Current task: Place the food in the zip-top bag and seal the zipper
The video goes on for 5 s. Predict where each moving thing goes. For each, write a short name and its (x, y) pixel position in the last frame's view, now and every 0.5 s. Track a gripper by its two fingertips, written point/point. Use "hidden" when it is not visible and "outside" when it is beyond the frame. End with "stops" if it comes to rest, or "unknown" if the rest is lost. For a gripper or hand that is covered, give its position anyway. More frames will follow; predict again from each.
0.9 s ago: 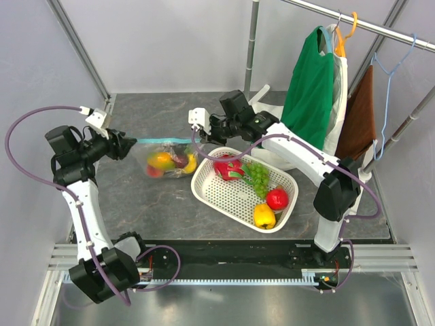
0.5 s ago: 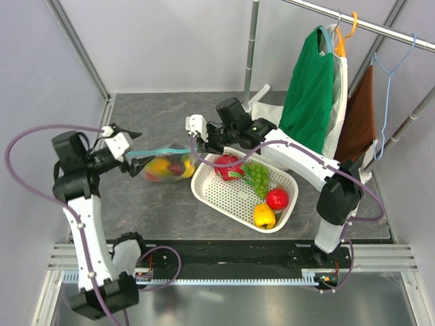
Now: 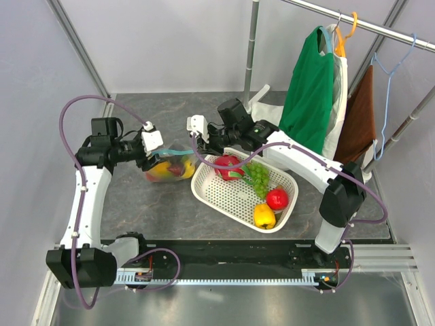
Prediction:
clear zip-top bag with food: (168, 165) (167, 165) (167, 165) (166, 164) (164, 158) (156, 115) (155, 116) (157, 150) (155, 161) stops
left gripper: (160, 151)/(162, 158) (165, 151)/(166, 156) (169, 151)/(169, 155) (167, 149)/(167, 152) (165, 136)/(165, 140) (160, 101)/(160, 104) (161, 120)/(161, 123) (164, 167)/(163, 171) (162, 168)/(161, 184) (148, 122)/(162, 142) (161, 145)/(171, 170)
right gripper: (198, 148)/(198, 151) (198, 148)/(198, 151) (198, 149)/(198, 151) (198, 147)/(199, 154) (198, 138)/(201, 159) (204, 125)/(204, 151) (209, 121)/(206, 148) (213, 126)/(209, 151) (223, 135)/(221, 158) (251, 144)/(241, 166) (271, 171)/(257, 192)

